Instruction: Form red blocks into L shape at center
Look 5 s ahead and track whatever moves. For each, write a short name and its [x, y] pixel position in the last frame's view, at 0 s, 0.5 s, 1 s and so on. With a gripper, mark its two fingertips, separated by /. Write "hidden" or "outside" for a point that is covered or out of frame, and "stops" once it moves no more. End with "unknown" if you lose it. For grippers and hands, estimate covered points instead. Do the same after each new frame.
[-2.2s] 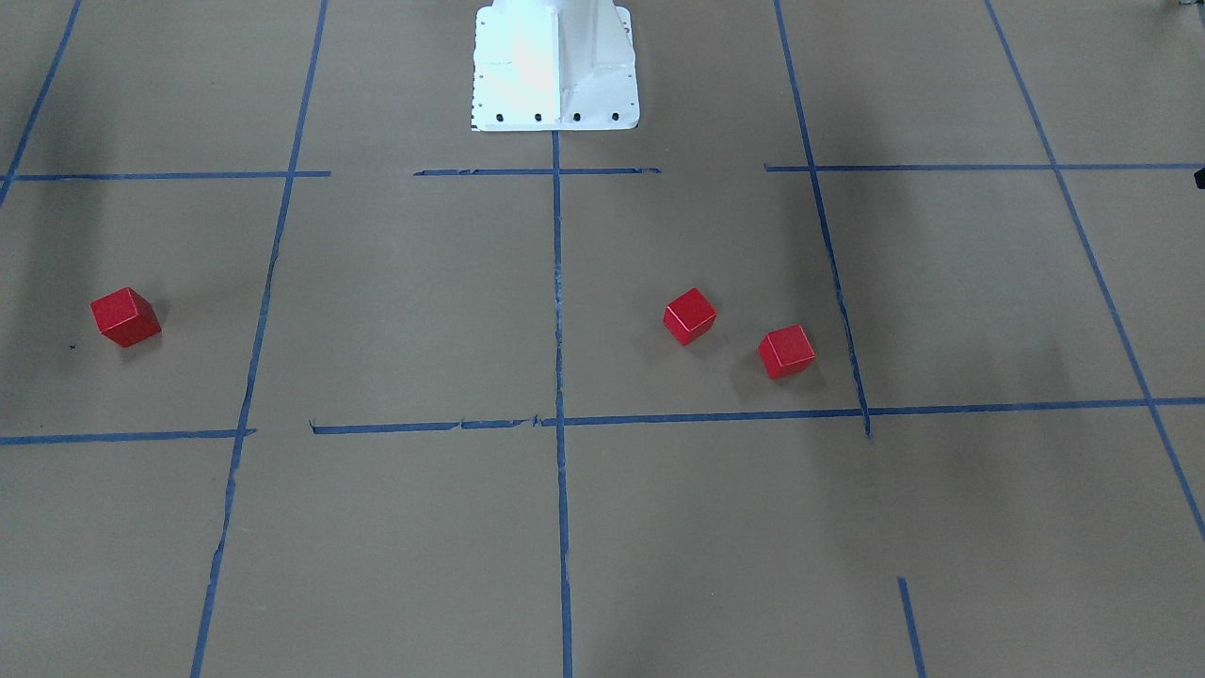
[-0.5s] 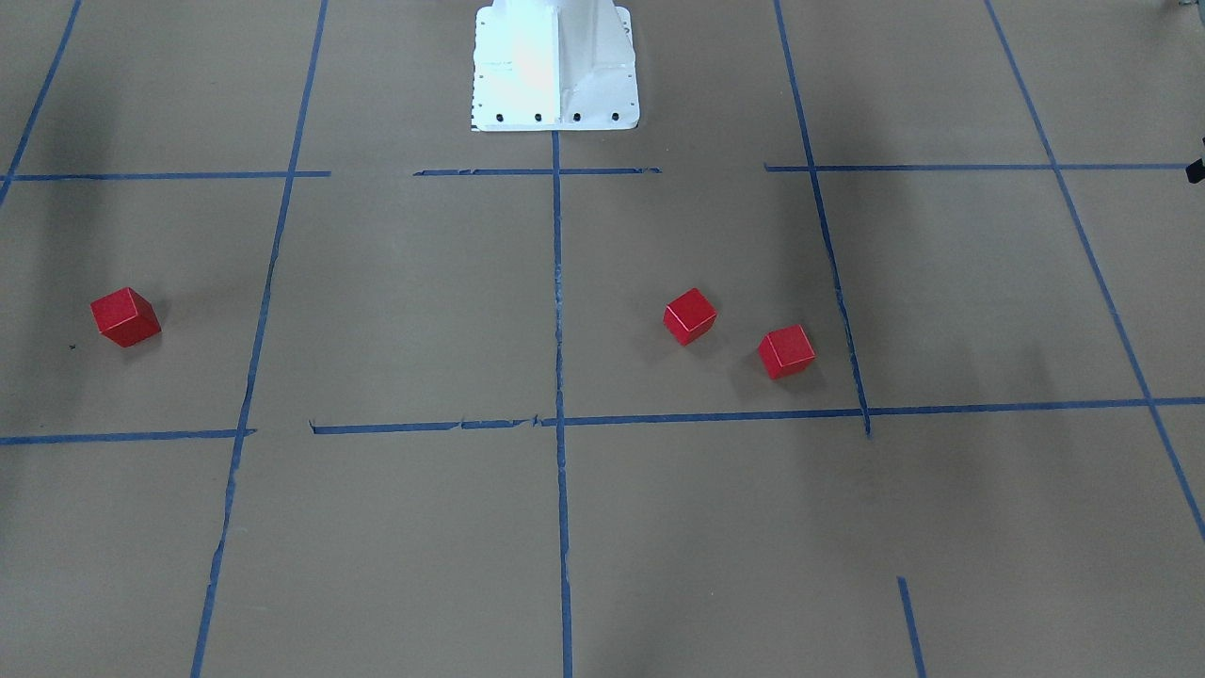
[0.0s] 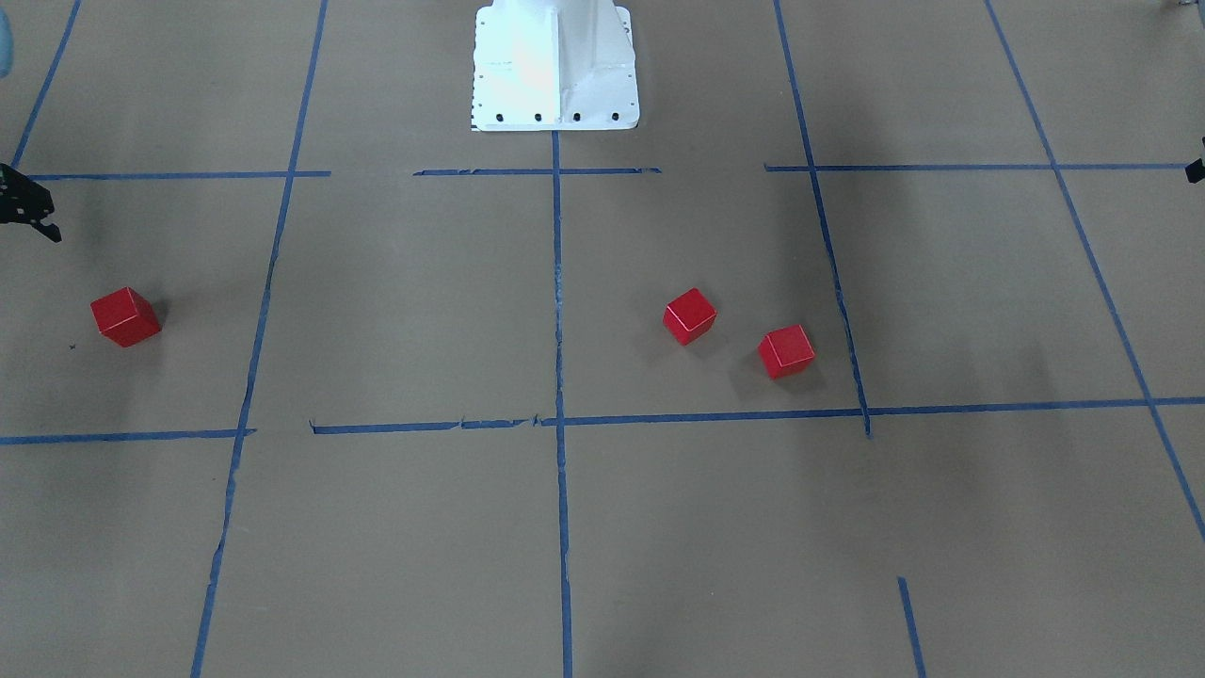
red cube: [126, 316] [126, 316] [126, 316] [126, 316] [126, 316] [209, 302] [298, 286] [395, 269] [520, 248] [546, 249] [557, 253]
robot's right gripper: [48, 235]/outside [107, 261]/[31, 291] [142, 278]/[69, 303] [158, 297]/[86, 322] [158, 302]/[87, 326] [154, 309]/[111, 324] [239, 297]/[198, 310] [430, 260]/[391, 268] [546, 244]/[508, 246] [578, 248]/[541, 248] [581, 257]/[544, 256]

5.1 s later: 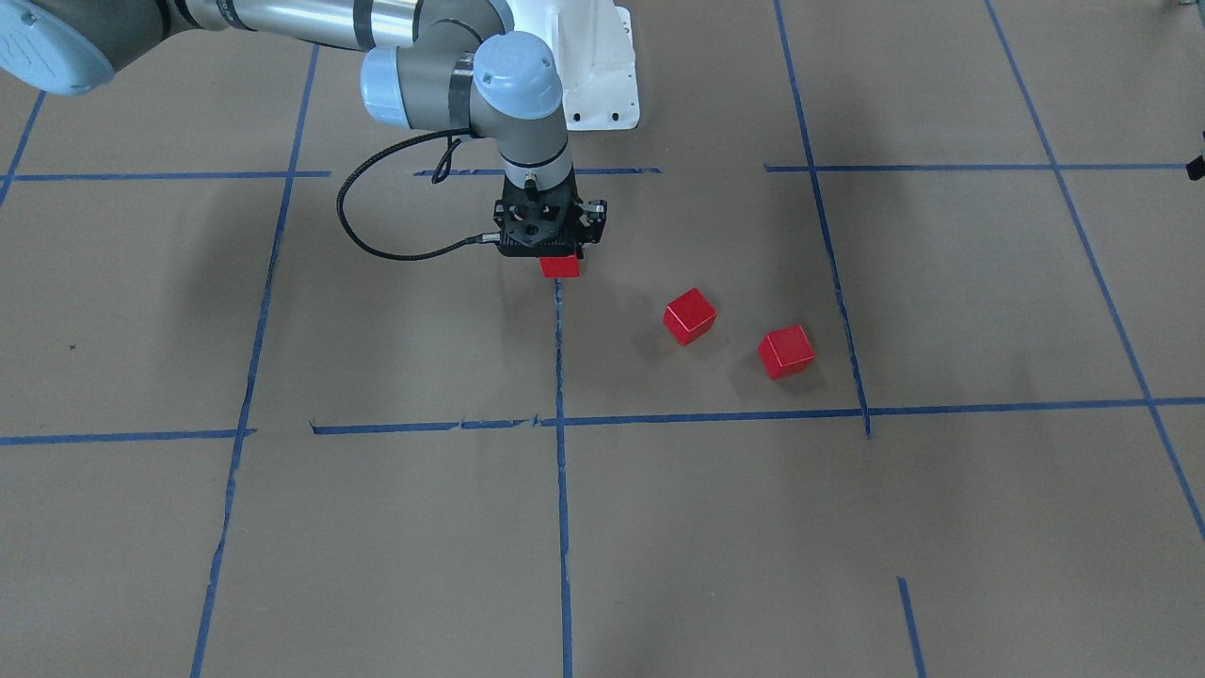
robot's left gripper: outside/[1190, 173] outside/[1190, 173] outside/[1191, 172] outside/[1190, 171] outside/[1188, 169] outside/[1151, 169] [1032, 224]/[978, 208] [787, 239]/[734, 250] [722, 246]/[672, 272] [716, 268]/[668, 298] [714, 289]/[667, 319]
robot's right gripper: [582, 258]/[545, 257] [581, 259]/[544, 258] [579, 260]/[542, 259] [585, 257]/[535, 257] [594, 250]/[531, 251] [557, 208]/[491, 215] [500, 191]/[434, 198] [464, 192]/[399, 197] stops

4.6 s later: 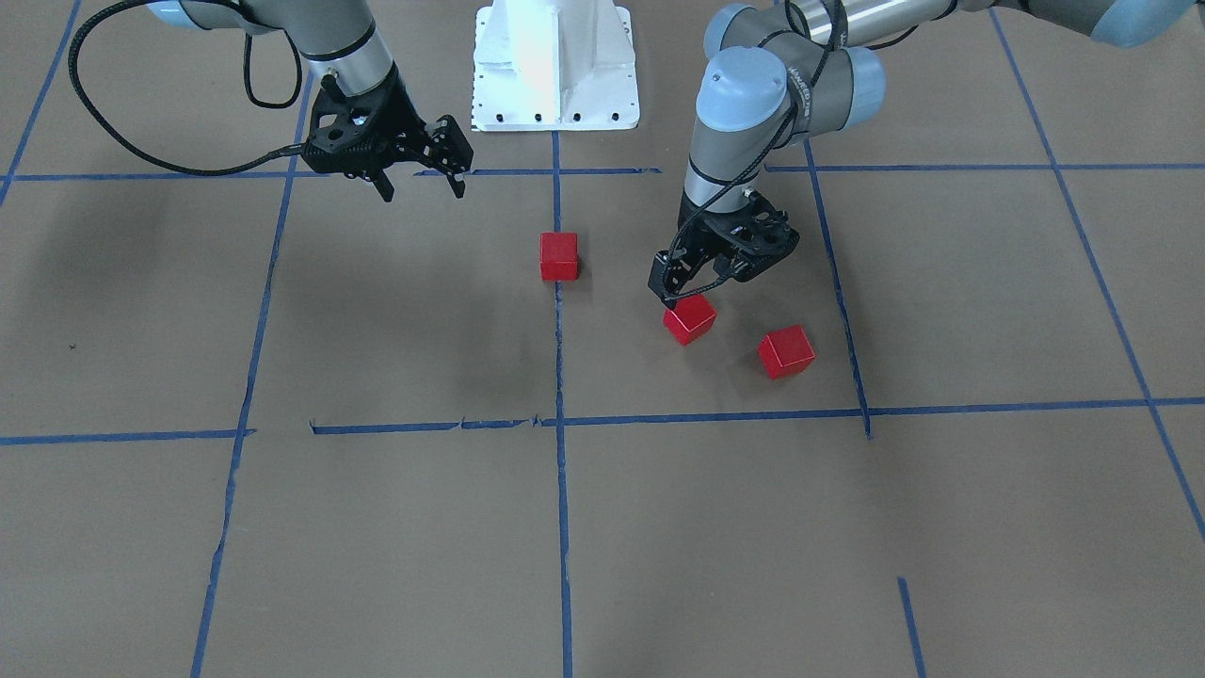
red cube: [689, 316] [684, 319] [678, 322] [664, 320] [628, 308] [592, 296] [565, 286] stops
robot's left gripper: [716, 273]/[669, 303] [714, 290]/[666, 321] [709, 308]/[677, 327] [679, 317]/[646, 331] [621, 307]/[583, 313] [591, 292]/[553, 295] [582, 285]/[544, 287] stops
robot's right gripper: [459, 195]/[394, 199] [459, 196]/[393, 200] [459, 196]/[394, 200] [458, 193]/[392, 198] [425, 197]/[358, 199] stops

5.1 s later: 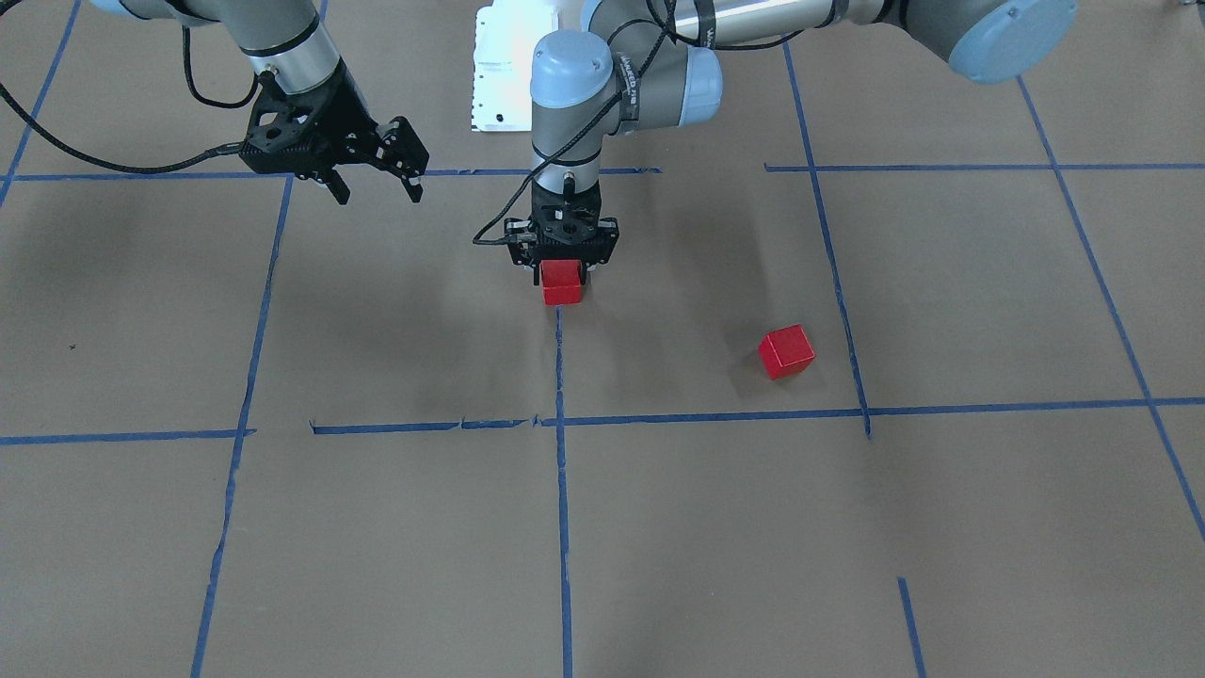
red cube: [785, 350] [785, 350] [785, 350] [785, 350] [785, 350] [785, 350] [785, 350] [785, 350] [785, 350] [775, 346] [723, 320]
robot's left gripper: [578, 281]/[538, 282] [587, 274]/[523, 275] [592, 285]/[527, 286] [663, 321]/[597, 328] [757, 344]/[695, 363] [814, 339]/[757, 364] [825, 341]/[770, 365] [825, 347]/[775, 370] [817, 351]/[775, 370] [807, 356]/[771, 372] [781, 353]/[750, 370]

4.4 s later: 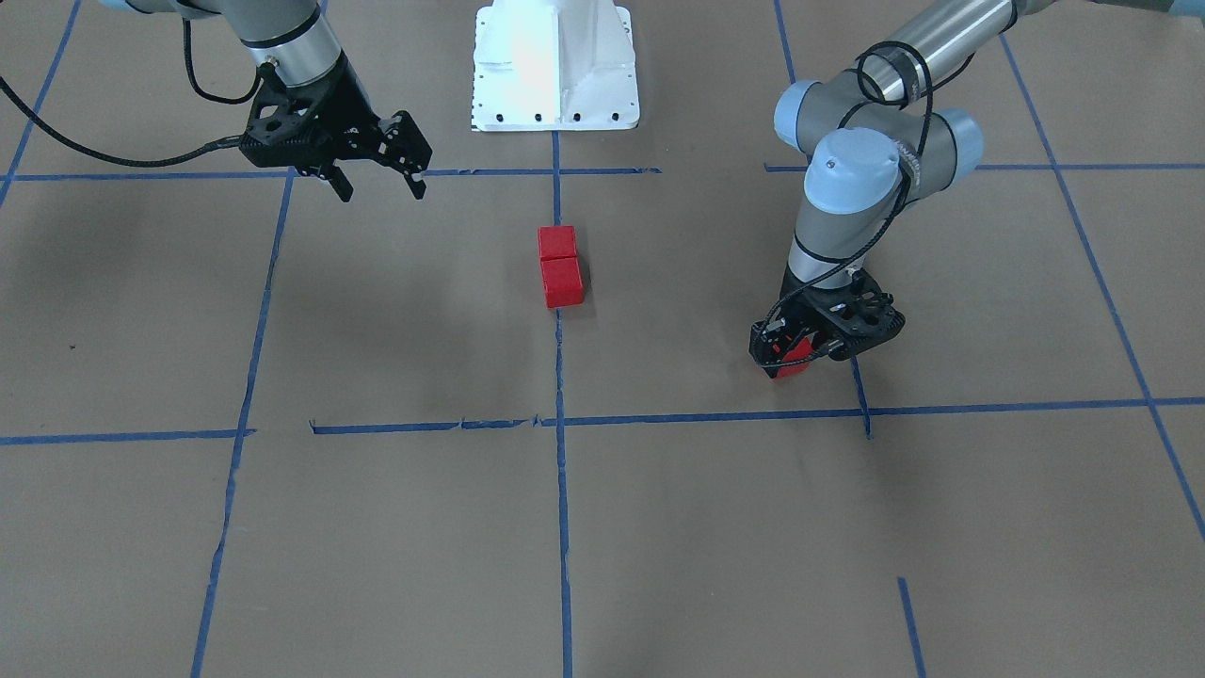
red cube: [785, 350] [733, 325] [681, 299] [640, 279] [628, 272] [618, 274] [609, 277] stops
robot's left gripper: [812, 353]/[769, 372] [789, 355]/[757, 370] [717, 314]/[695, 338] [657, 259]/[649, 289] [644, 255]/[644, 286] [624, 265]/[627, 297] [614, 263]/[619, 294] [611, 265]/[615, 295] [610, 263]/[613, 294] [611, 263]/[615, 295] [607, 250]/[613, 301]

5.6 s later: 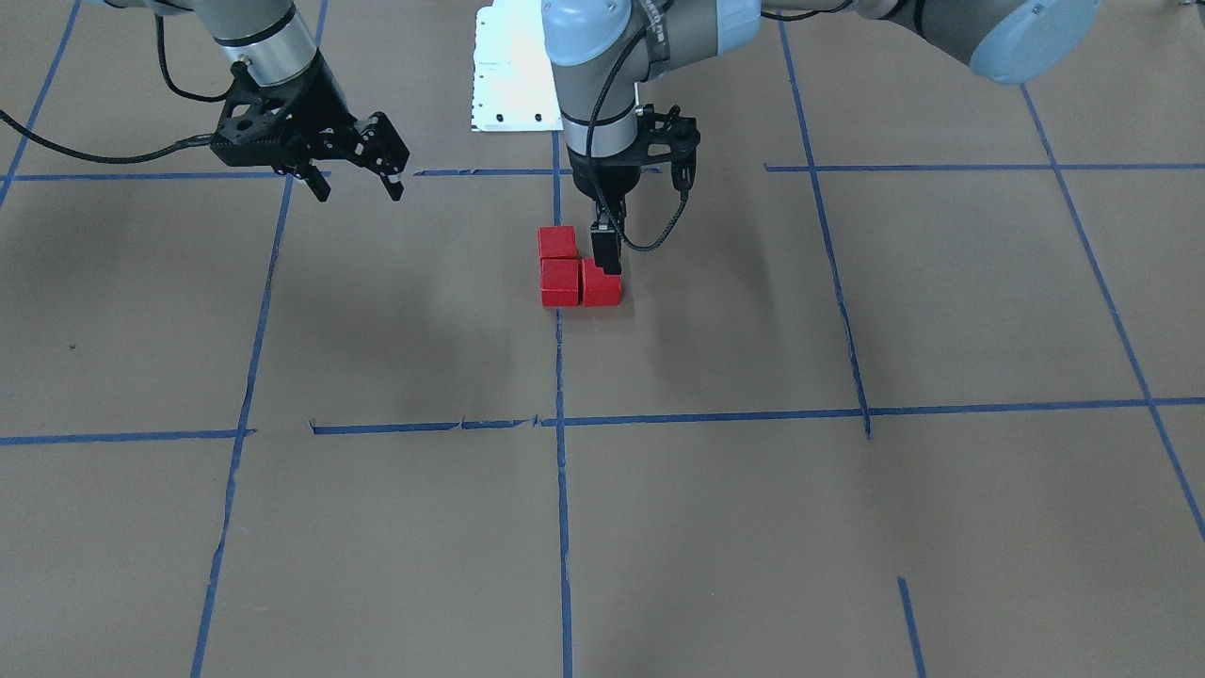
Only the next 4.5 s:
robot's left gripper: [621, 218]/[615, 271] [725, 180]/[689, 223] [896, 171]/[836, 199] [1101, 159]/[1030, 168] outside/[1198, 177] outside outside outside outside outside
robot's right gripper: [397, 197]/[330, 198] [302, 217]/[232, 214] [138, 201]/[62, 200] outside outside stops

